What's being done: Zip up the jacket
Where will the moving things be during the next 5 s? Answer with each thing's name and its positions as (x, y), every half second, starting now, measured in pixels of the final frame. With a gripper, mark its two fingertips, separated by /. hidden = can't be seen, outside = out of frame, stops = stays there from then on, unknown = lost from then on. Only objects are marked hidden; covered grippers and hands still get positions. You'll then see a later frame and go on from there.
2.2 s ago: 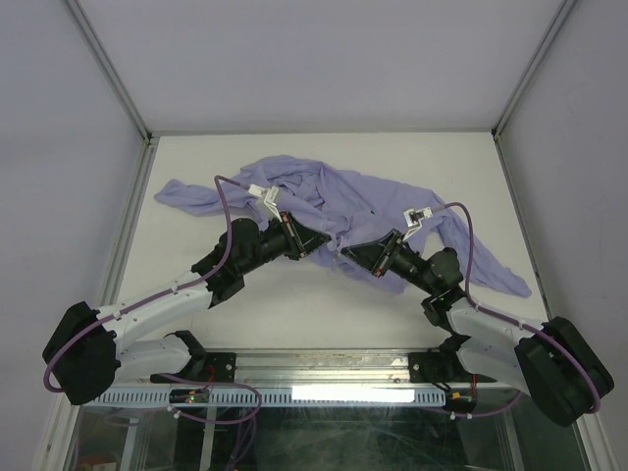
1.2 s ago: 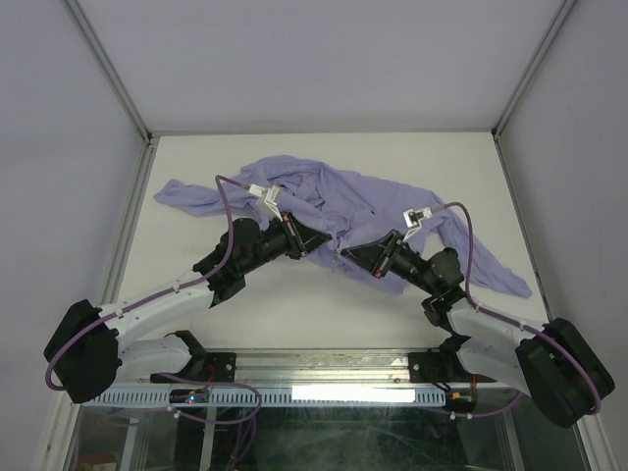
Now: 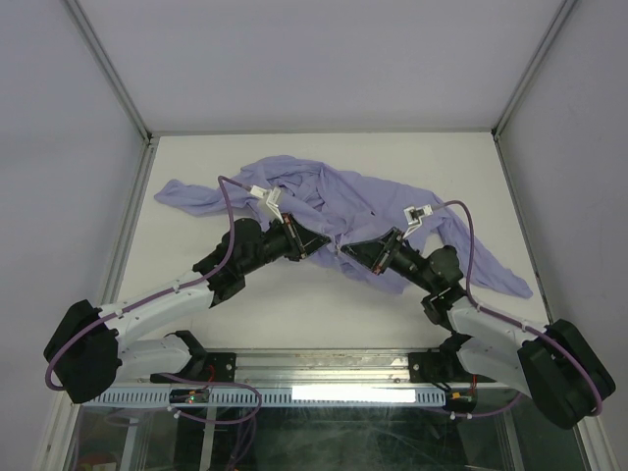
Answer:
robot's left gripper: (329, 238)/(329, 238) (324, 237)/(324, 237) (321, 241)/(324, 241) (323, 243)/(327, 242) (322, 241)/(325, 240) (323, 242)/(324, 241) (328, 248)/(328, 248) (317, 249)/(322, 248) (319, 247)/(323, 245) (323, 248)/(324, 248) (326, 248)/(326, 247)
robot's right gripper: (343, 245)/(343, 245) (336, 237)/(336, 237) (334, 243)/(334, 243) (334, 240)/(334, 240) (333, 239)/(333, 239) (333, 239)/(333, 239) (328, 237)/(328, 237) (328, 234)/(328, 234) (327, 233)/(327, 233) (327, 230)/(327, 231) (338, 243)/(346, 242)

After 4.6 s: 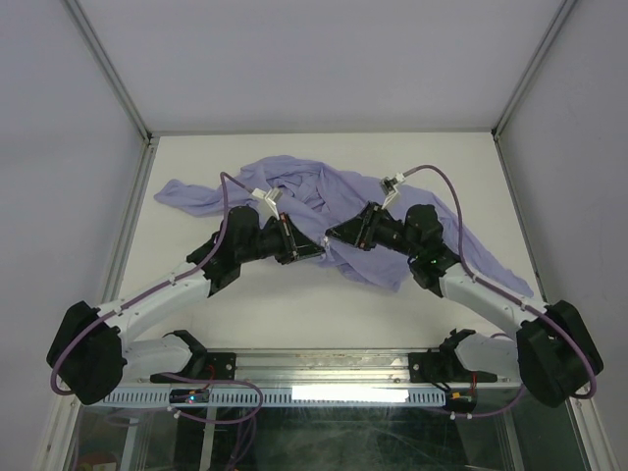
robot's left gripper: (324, 249)/(324, 249) (326, 248)/(326, 247) (327, 249)/(327, 249) (326, 249)/(327, 249) (326, 262)/(327, 262) (319, 266)/(319, 266) (300, 268)/(317, 265) (313, 268)/(321, 252) (322, 258)/(325, 242) (324, 245)/(325, 238) (325, 243)/(326, 240)
robot's right gripper: (327, 231)/(330, 231) (338, 254)/(344, 252) (328, 258)/(334, 254) (326, 258)/(326, 258) (325, 248)/(325, 248) (323, 231)/(323, 231) (319, 232)/(319, 232) (321, 235)/(321, 235) (323, 238)/(323, 238) stops

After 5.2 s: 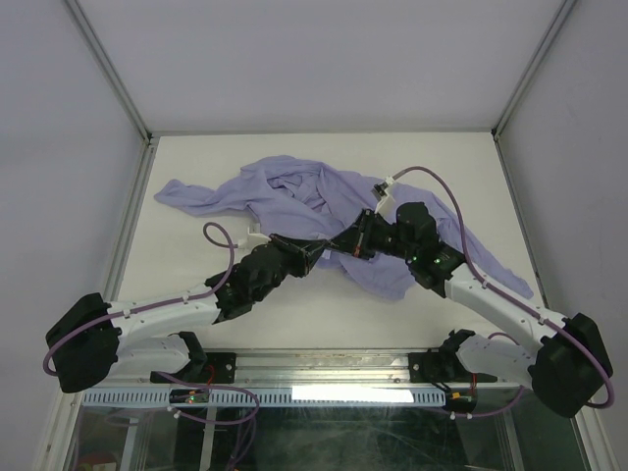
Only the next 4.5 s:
lavender jacket: (349, 220) (346, 221) (337, 232) (350, 244) (354, 238) (345, 231) (323, 249) stops
zipper slider with pull tab: (329, 246) (333, 231) (372, 209) (430, 188) (461, 168) (438, 176) (373, 235) (378, 235) stops
robot's left gripper: (326, 241)/(326, 240) (310, 257)/(310, 256) (286, 275)/(286, 274) (253, 254)/(254, 254) (235, 215)/(236, 215) (209, 179)/(210, 179) (220, 248)/(229, 244) (257, 209)/(282, 201) (222, 205)/(255, 191) (139, 180)/(174, 159)
robot's right gripper: (325, 244)/(325, 244) (338, 227)/(338, 227) (376, 207)/(376, 207) (458, 175)/(458, 175) (471, 174)/(471, 174) (460, 144)/(460, 144) (365, 234)/(365, 234) (378, 212)/(389, 212) (431, 204)/(468, 211) (467, 188)/(509, 197)

